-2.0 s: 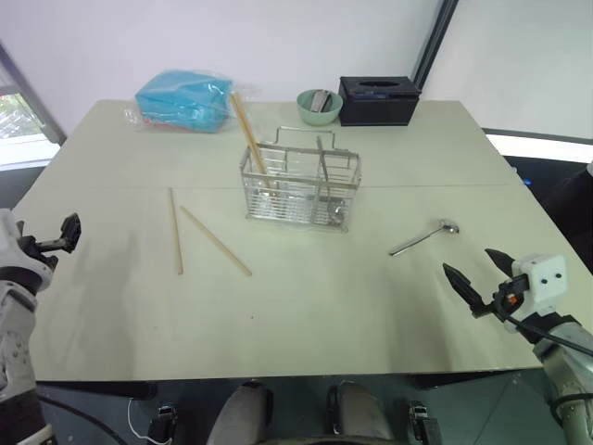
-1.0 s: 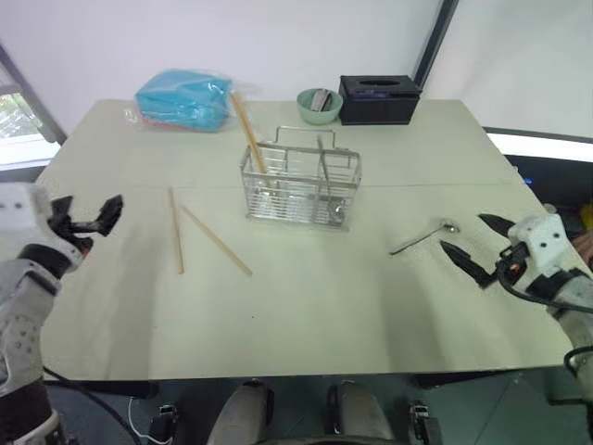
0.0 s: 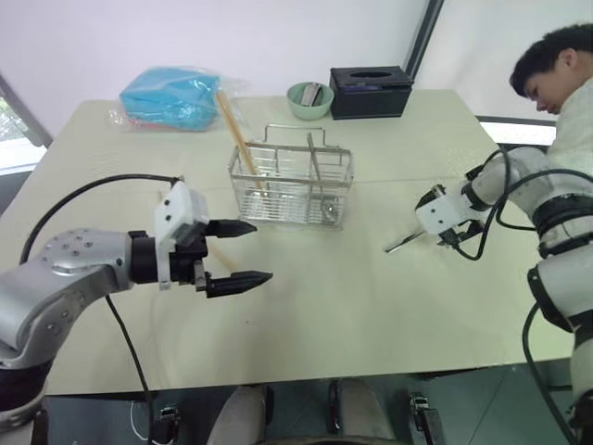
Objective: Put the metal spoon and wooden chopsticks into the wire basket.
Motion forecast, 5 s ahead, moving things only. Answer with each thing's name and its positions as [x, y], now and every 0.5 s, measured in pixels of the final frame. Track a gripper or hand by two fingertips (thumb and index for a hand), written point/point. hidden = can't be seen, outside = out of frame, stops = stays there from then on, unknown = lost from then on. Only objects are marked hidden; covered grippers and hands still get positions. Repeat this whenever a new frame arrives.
metal spoon: [423, 232] [417, 230] [410, 228] [365, 202] [338, 124] [324, 143] [318, 183] [321, 183] [326, 183] [329, 184] [331, 184]
wooden chopstick: [164, 235] [163, 235] [162, 235] [164, 234] [164, 234] [164, 234] [164, 234] [168, 232] [168, 231] [169, 214] [178, 128]
wooden chopstick: [207, 243] [205, 243] [204, 243] [206, 243] [207, 243] [207, 243] [207, 243] [210, 242] [214, 241] [217, 240] [219, 240]
left gripper: [273, 275]/[258, 229] [274, 262]/[255, 216] [272, 244]/[250, 200] [263, 217]/[240, 174] [264, 210]/[241, 169] [218, 184]/[183, 161] [140, 146]/[89, 150] [163, 206]/[123, 208] [169, 219]/[142, 220] [171, 208]/[158, 209] [173, 111]/[164, 112]
right gripper: [435, 244]/[414, 210] [428, 236]/[415, 216] [422, 228]/[418, 222] [364, 210]/[365, 204] [333, 138]/[335, 133] [334, 140]/[345, 119] [353, 156]/[375, 108] [340, 209]/[361, 164] [338, 209]/[362, 167] [339, 208]/[364, 170] [343, 211]/[370, 174]

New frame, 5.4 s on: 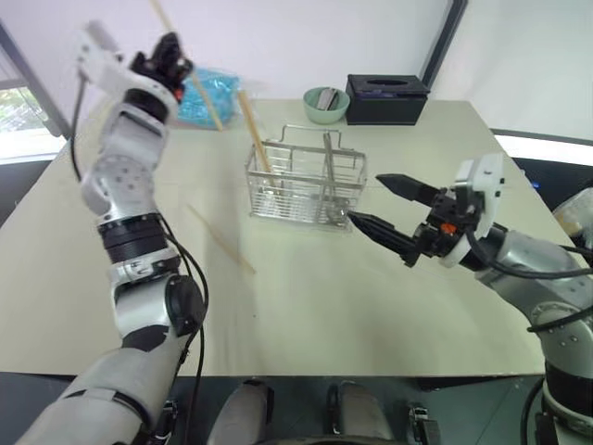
wooden chopstick: [185, 59] [245, 71] [271, 114] [261, 135] [265, 135] [265, 135] [262, 135] [265, 135] [263, 136] [258, 136] [252, 136]
wooden chopstick: [221, 239] [219, 239] [220, 239] [217, 239] [221, 239] [221, 239] [212, 240] [173, 133] [186, 61] [212, 94] [238, 128]
left gripper: [175, 33]/[170, 34] [244, 56]/[238, 57] [280, 88]/[261, 85] [269, 69]/[222, 64] [193, 179]/[153, 187] [209, 201]/[175, 211] [206, 215]/[189, 221] [146, 94]/[139, 95] [154, 15]/[142, 13] [192, 51]/[167, 45] [230, 88]/[191, 77]
right gripper: [347, 213]/[374, 177] [361, 200]/[394, 169] [378, 185]/[413, 157] [379, 181]/[415, 155] [364, 189]/[396, 160] [362, 196]/[395, 169] [362, 196]/[396, 170] [363, 192]/[397, 165] [366, 190]/[401, 163] [376, 186]/[412, 159] [385, 183]/[423, 156]
human hand: outside [579, 157]/[563, 160] [572, 154]/[552, 159] [584, 156]/[565, 160] [587, 162]/[579, 166] [576, 146]/[563, 147] outside outside outside outside outside

